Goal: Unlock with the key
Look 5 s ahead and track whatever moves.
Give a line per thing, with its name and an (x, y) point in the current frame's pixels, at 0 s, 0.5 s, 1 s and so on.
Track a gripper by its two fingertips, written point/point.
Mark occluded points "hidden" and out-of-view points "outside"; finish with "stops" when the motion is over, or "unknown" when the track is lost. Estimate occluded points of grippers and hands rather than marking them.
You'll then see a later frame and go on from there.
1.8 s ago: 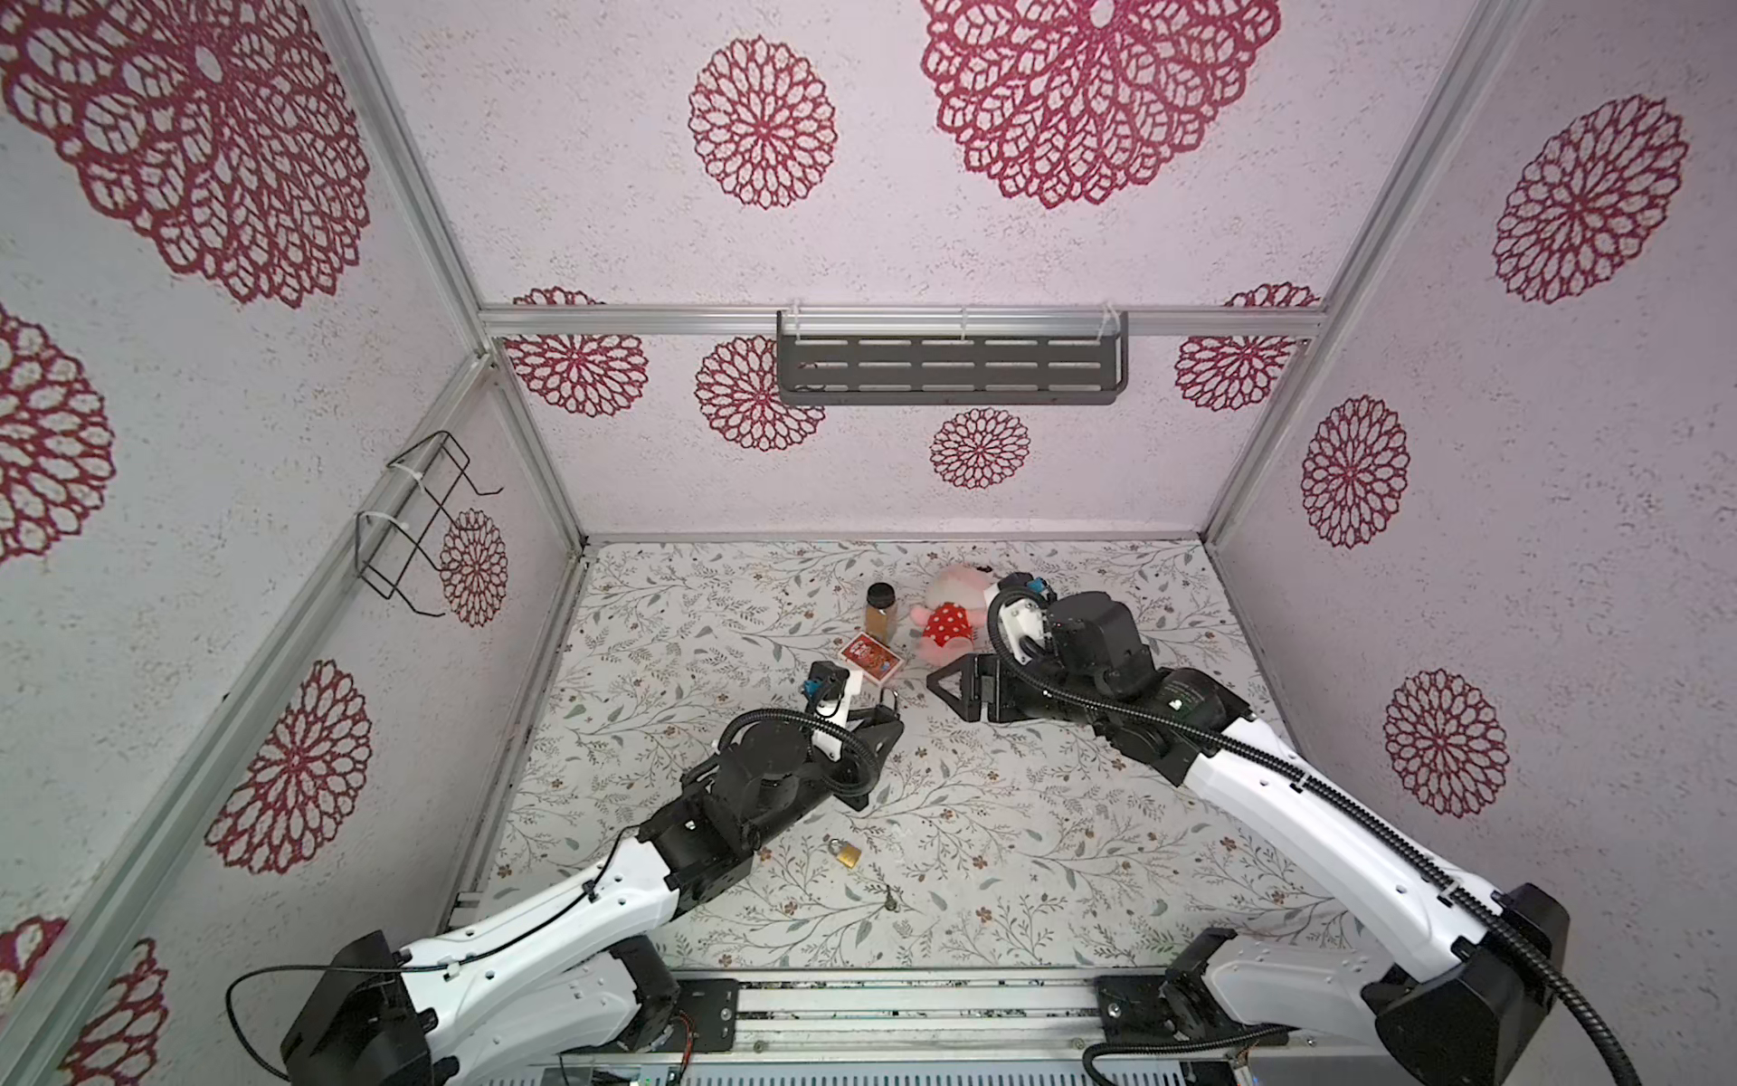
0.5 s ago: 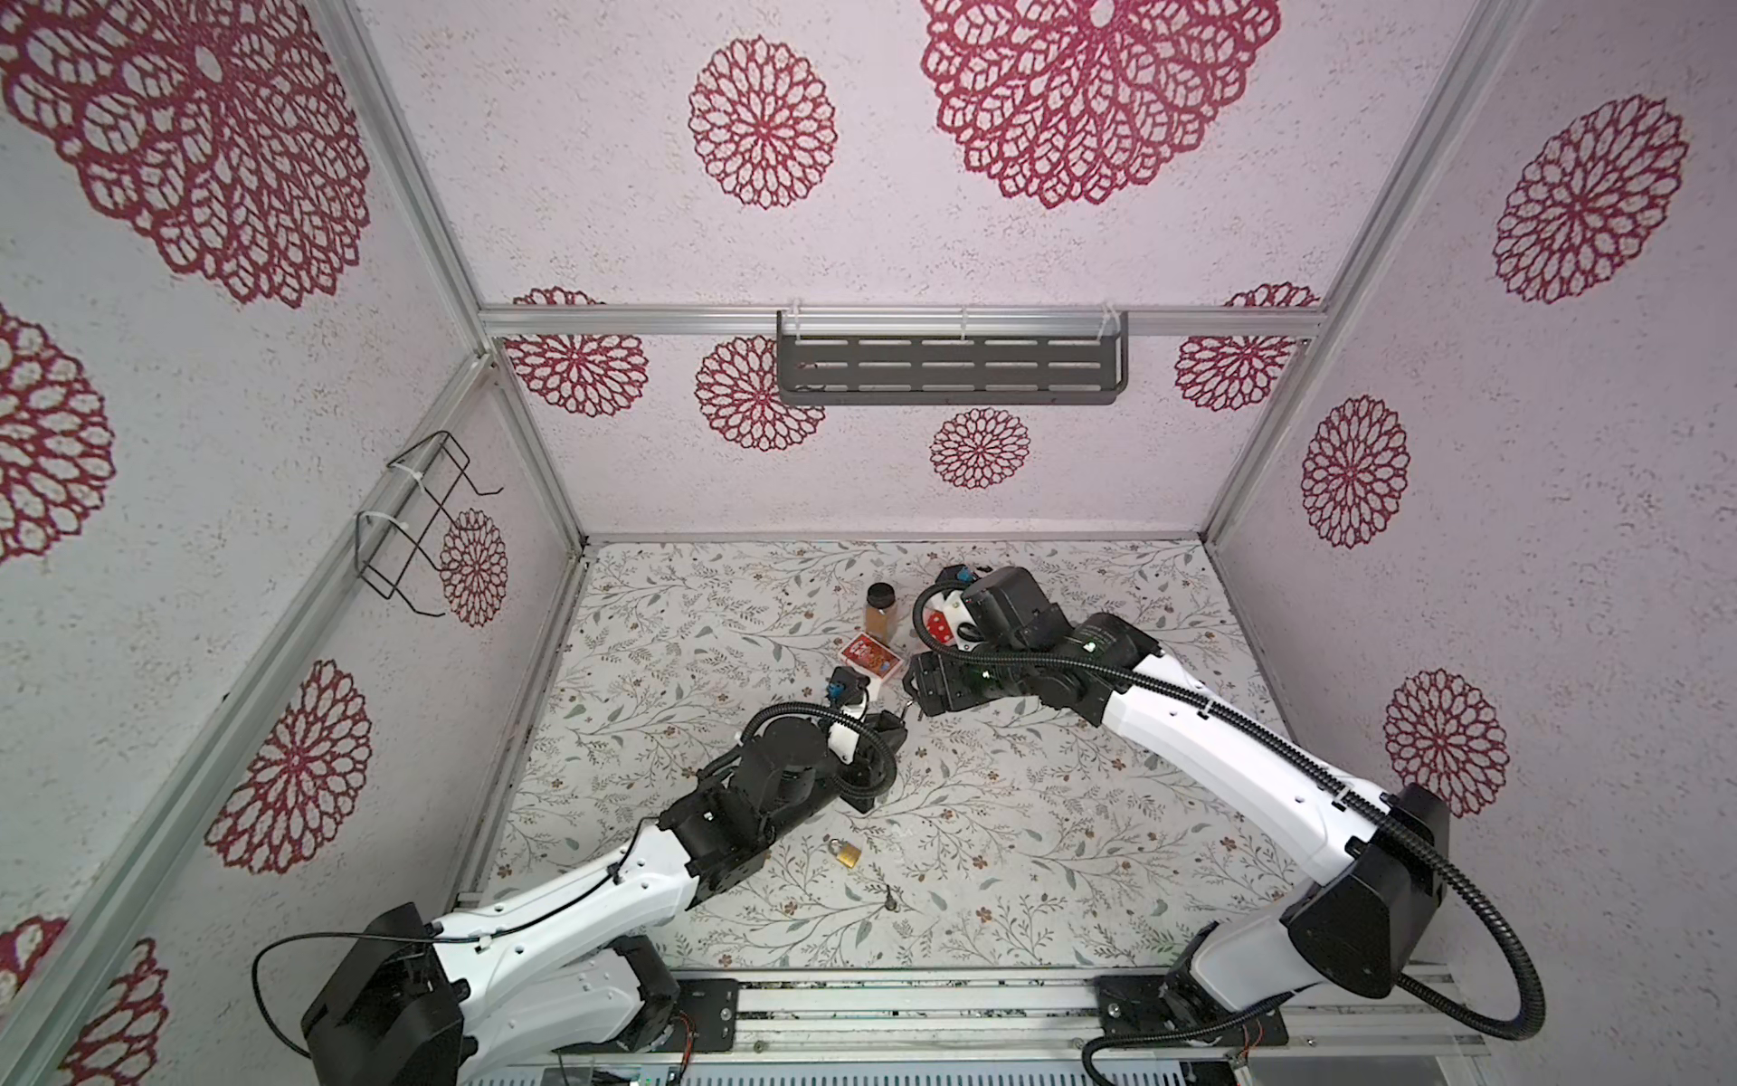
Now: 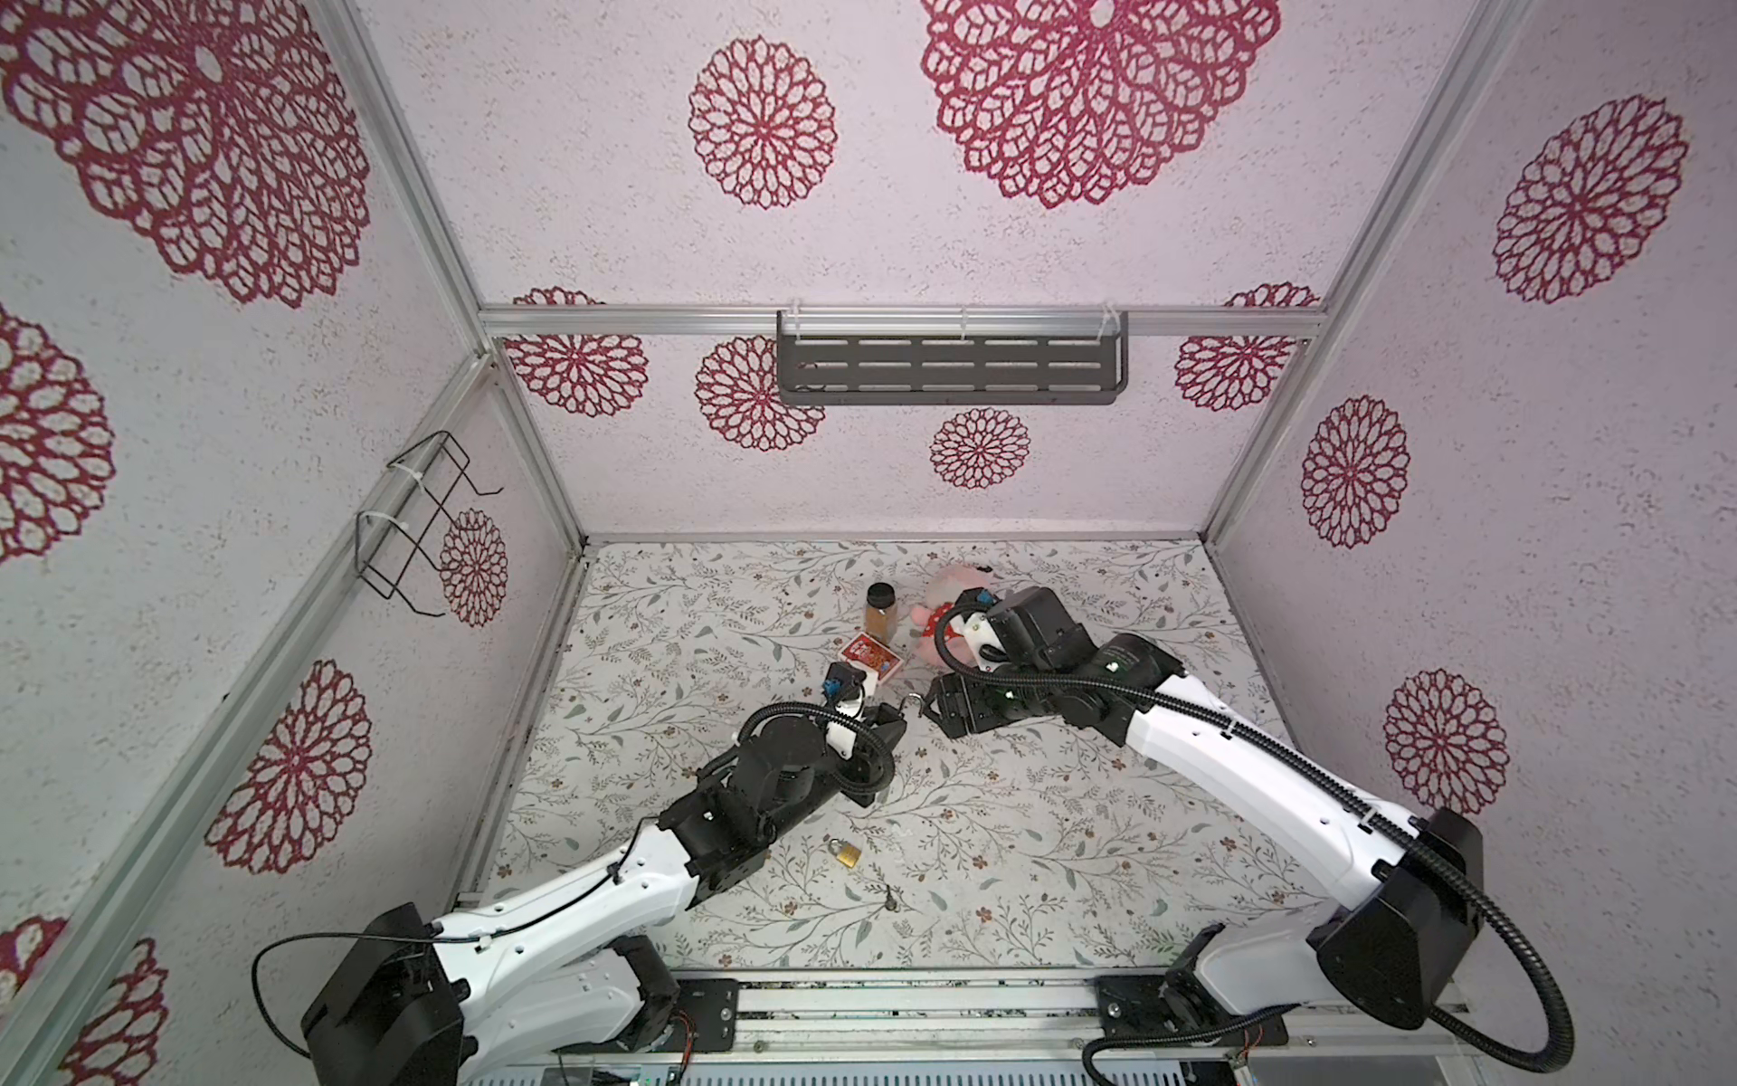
black padlock: (901, 703) hidden hidden hidden hidden hidden hidden hidden (909, 741) stops
robot's left gripper: (881, 712)/(904, 726) (883, 707)/(906, 716) (902, 720)/(926, 723) (902, 738)/(926, 737) (903, 736)/(926, 734) (896, 743)/(919, 740) (890, 744)/(927, 738) (832, 720)/(886, 708) (785, 757)/(855, 741) (763, 768)/(829, 745) (766, 767)/(831, 743)
robot's right gripper: (926, 707)/(981, 692) (978, 710)/(1033, 706) (1011, 745)/(1068, 754) (1023, 752)/(1084, 767) (1030, 750)/(1090, 766) (1029, 753)/(1089, 769) (1027, 755)/(1087, 771) (994, 776)/(1055, 778) (948, 809)/(1003, 796) (913, 868)/(962, 845) (878, 886)/(916, 867)

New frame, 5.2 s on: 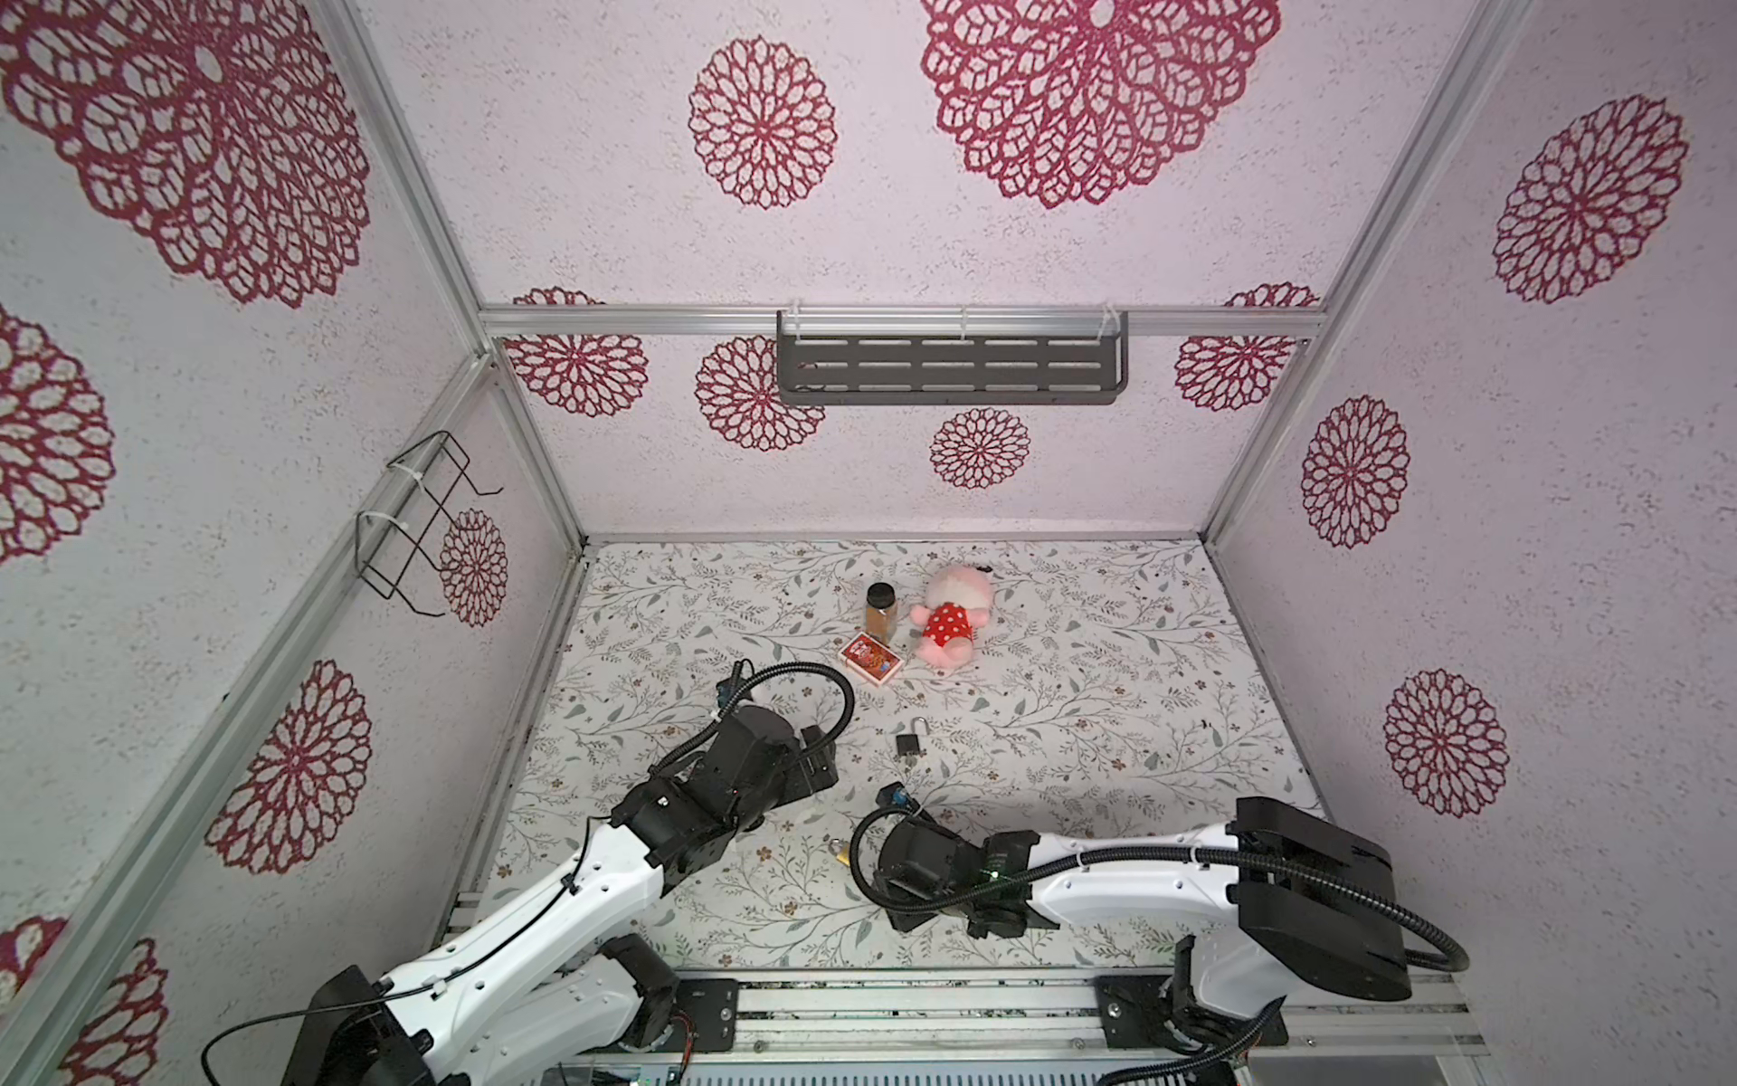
robot's left gripper: (767, 767)/(832, 744) (769, 769)/(833, 746) (769, 769)/(833, 746) (770, 771)/(835, 748) (773, 774)/(837, 749) (785, 767)/(846, 738) (814, 745)/(866, 711) (862, 742)/(905, 708) (868, 749)/(908, 716) (839, 769)/(884, 735) (792, 790)/(842, 754)
robot's right gripper: (875, 890)/(909, 872) (881, 892)/(908, 879) (884, 898)/(901, 889) (885, 900)/(895, 895) (892, 894)/(894, 893) (914, 871)/(916, 870) (932, 823)/(934, 822) (941, 805)/(943, 804) (932, 806)/(934, 805) (906, 844)/(907, 842) (874, 912)/(892, 885)

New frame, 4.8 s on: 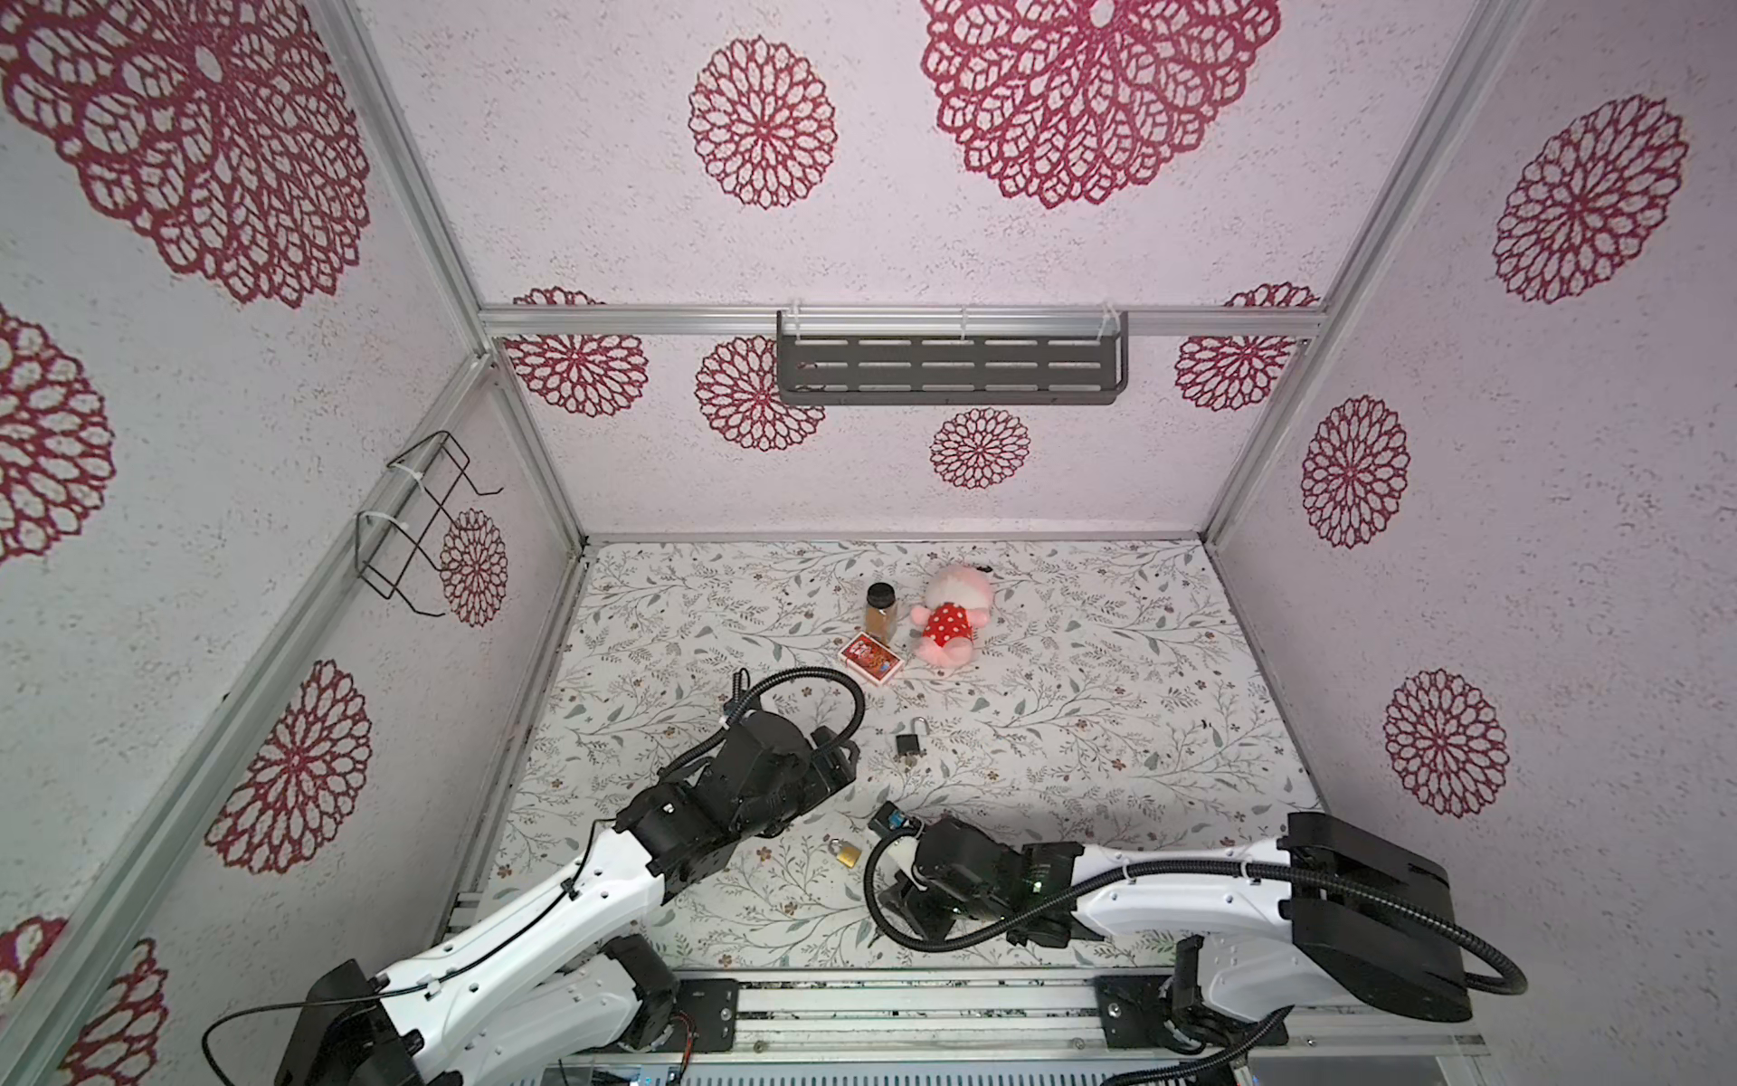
robot's left gripper: (808, 784)/(856, 749) (776, 800)/(826, 761) (774, 801)/(824, 762) (775, 803)/(825, 764) (769, 808)/(820, 768) (765, 813)/(817, 773) (763, 815)/(816, 774) (764, 814)/(816, 771) (796, 799)/(833, 746) (845, 783)/(868, 724) (860, 769)/(871, 705)
robot's right gripper: (882, 900)/(898, 878) (875, 921)/(892, 893) (890, 910)/(907, 885) (891, 916)/(910, 894) (893, 924)/(909, 908) (883, 930)/(895, 917) (888, 924)/(892, 920) (893, 920)/(894, 918) (885, 870)/(887, 868) (874, 806)/(876, 805) (859, 765)/(861, 764)

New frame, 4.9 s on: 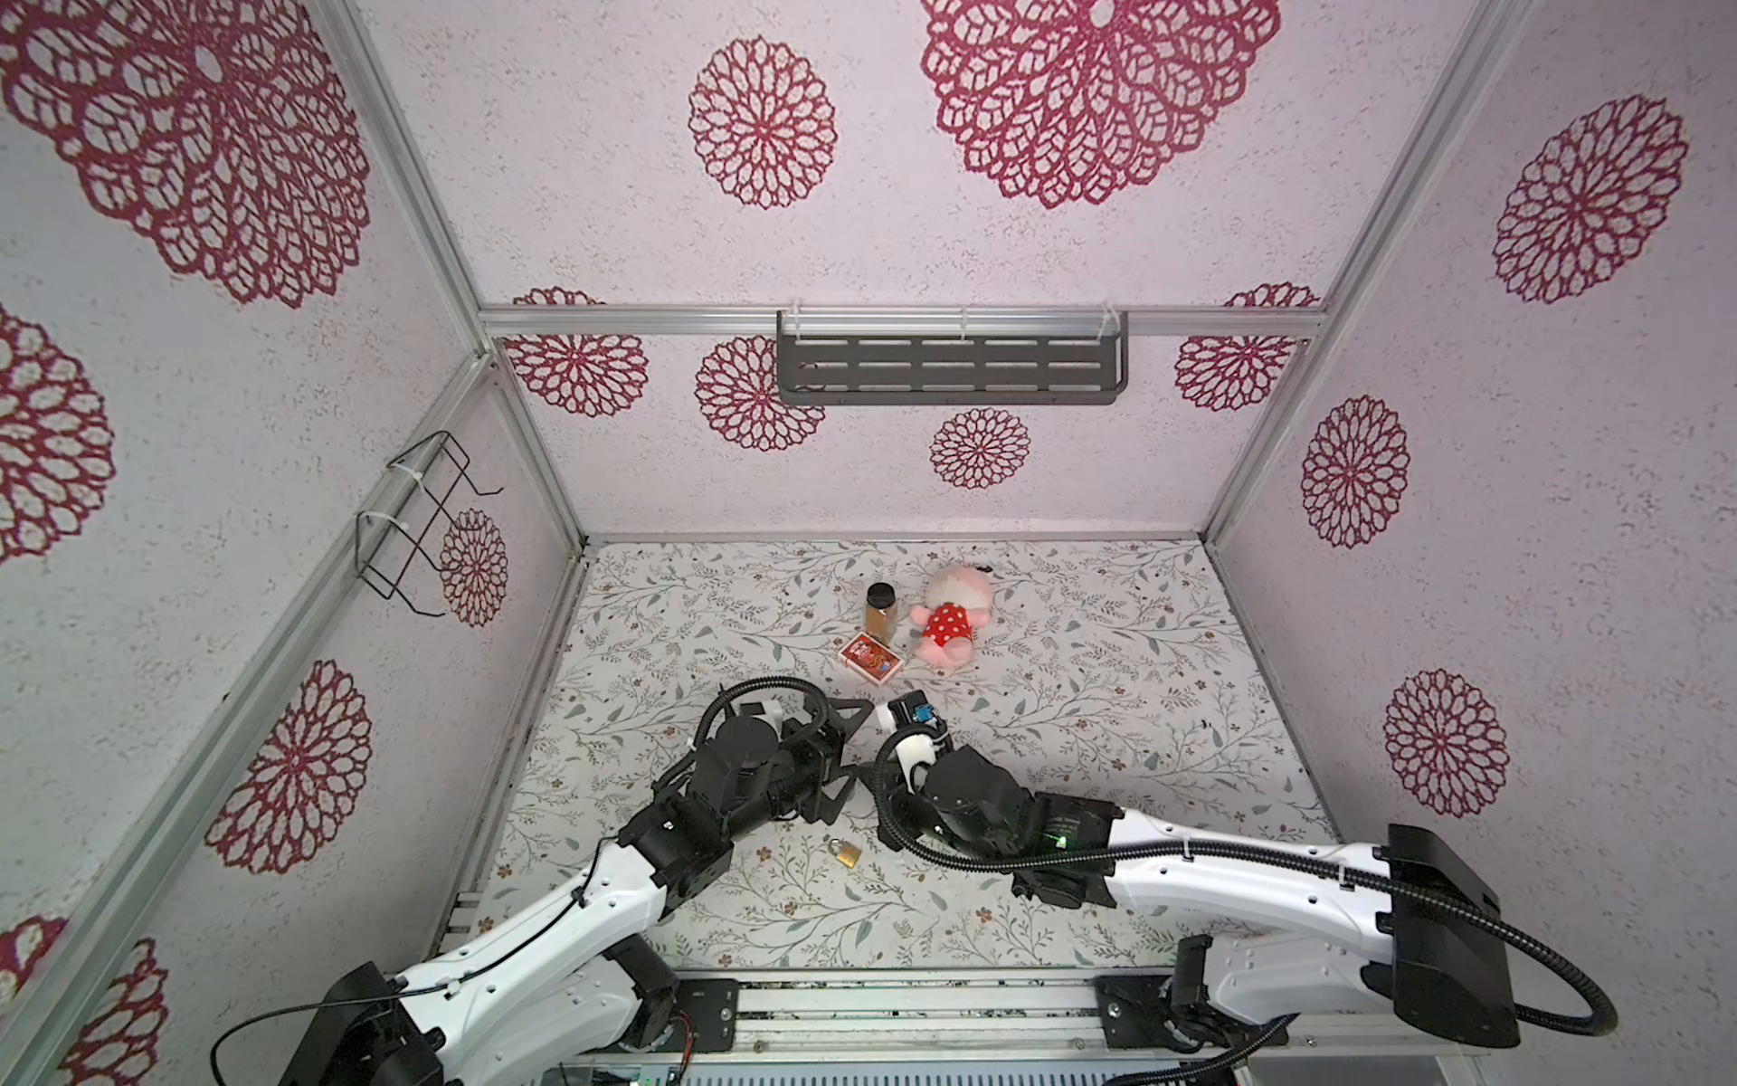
robot's left gripper: (860, 769)/(871, 705) (861, 764)/(870, 703) (857, 752)/(860, 704) (851, 744)/(854, 714) (850, 748)/(853, 716) (851, 749)/(854, 713) (852, 739)/(853, 714) (847, 735)/(848, 719) (845, 735)/(845, 729) (838, 736)/(839, 733) (832, 695)/(834, 694)
robot's right gripper: (861, 769)/(863, 768) (847, 755)/(849, 754) (853, 765)/(854, 763) (858, 765)/(860, 763) (858, 740)/(860, 739) (840, 739)/(842, 738) (838, 745)/(840, 744) (844, 743)/(846, 742) (846, 741)/(848, 739) (842, 748)/(862, 734) (869, 742)/(892, 730)

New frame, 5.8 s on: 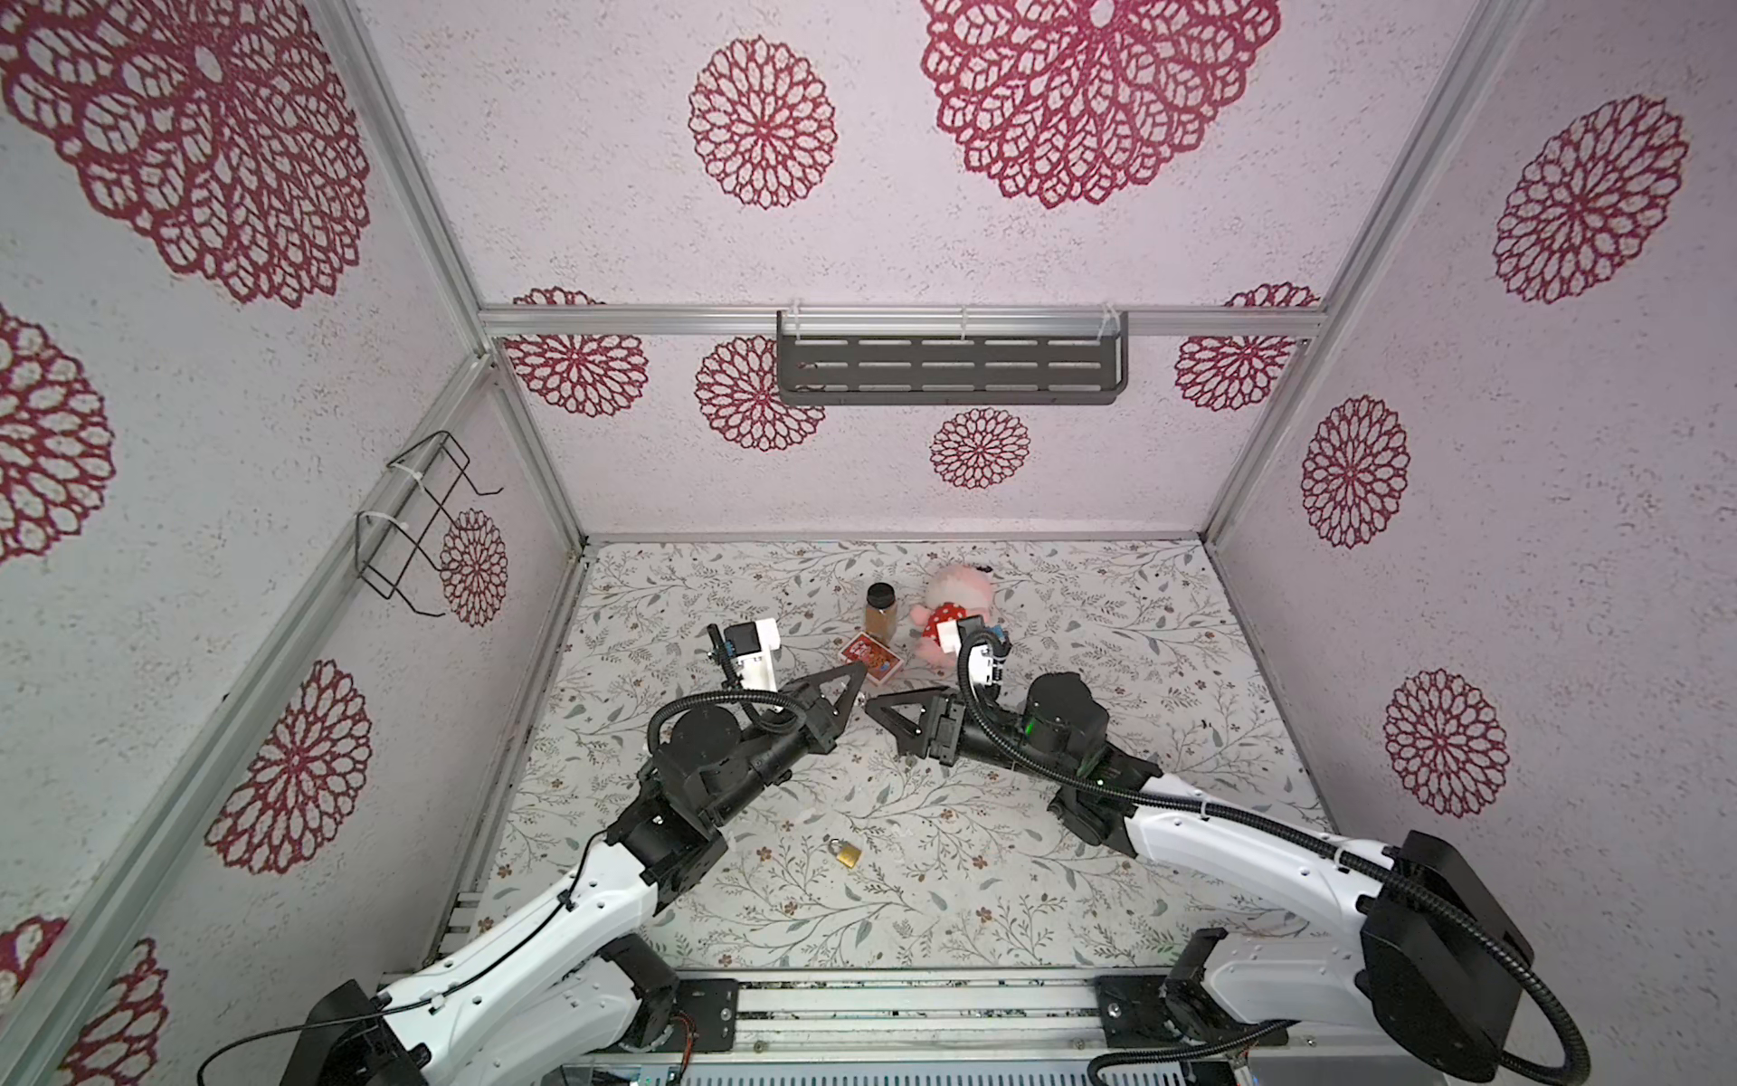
small metal key: (866, 673) (866, 676) (861, 678) (856, 679) (856, 681) (858, 686) (858, 689) (858, 688) (858, 685) (861, 684) (890, 726)
robot's left gripper: (862, 667)/(864, 667) (865, 668)/(867, 667) (866, 664)/(867, 664) (866, 656)/(868, 656) (861, 658)/(869, 656) (859, 660)/(861, 659) (859, 660)/(861, 659) (864, 659)/(866, 659) (866, 661)/(868, 660) (865, 658)/(868, 658) (823, 683)/(851, 669)
robot's right gripper: (868, 704)/(877, 700) (863, 693)/(868, 691) (860, 691)/(863, 690) (861, 687)/(861, 687) (863, 688)/(864, 688) (865, 690)/(865, 690) (864, 692)/(867, 692) (862, 693)/(864, 693) (863, 688)/(864, 688) (864, 686)/(864, 686) (901, 719)/(902, 719)

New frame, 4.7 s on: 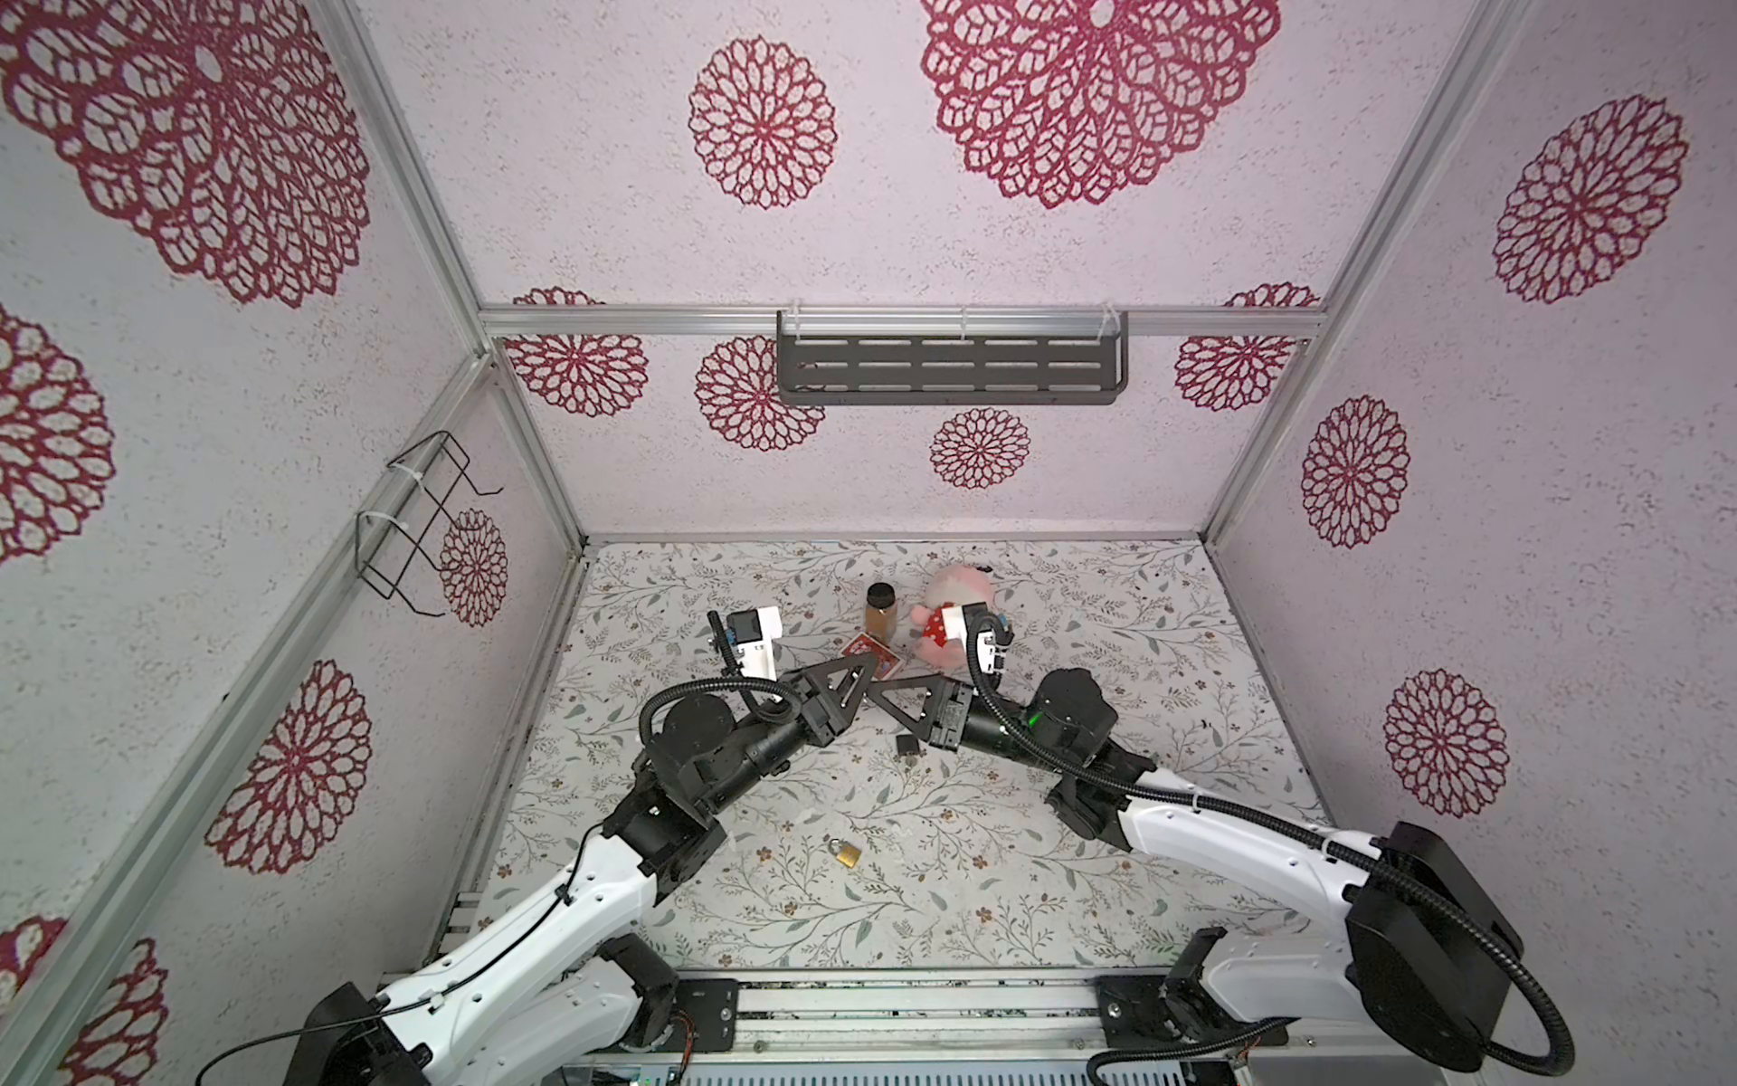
small metal key: (863, 684) (904, 747) (924, 798) (939, 821) (949, 819) (955, 817) (955, 817) (955, 817) (955, 816) (932, 814) (890, 804)
robot's left gripper: (859, 659)/(873, 657) (811, 720)/(844, 698) (809, 830)/(851, 802) (824, 869)/(865, 836) (836, 867)/(872, 839) (842, 858)/(873, 838) (837, 863)/(865, 845) (842, 859)/(863, 847) (845, 855)/(863, 845) (842, 813)/(857, 798) (856, 787)/(869, 770)
robot's right gripper: (870, 687)/(870, 687) (914, 750)/(914, 750) (940, 820)/(941, 820) (945, 818)/(946, 818) (958, 815)/(959, 815) (962, 817)/(964, 817) (963, 815)/(964, 815) (963, 813)/(964, 814) (963, 817)/(965, 817) (945, 822)/(946, 823) (897, 811)/(899, 811)

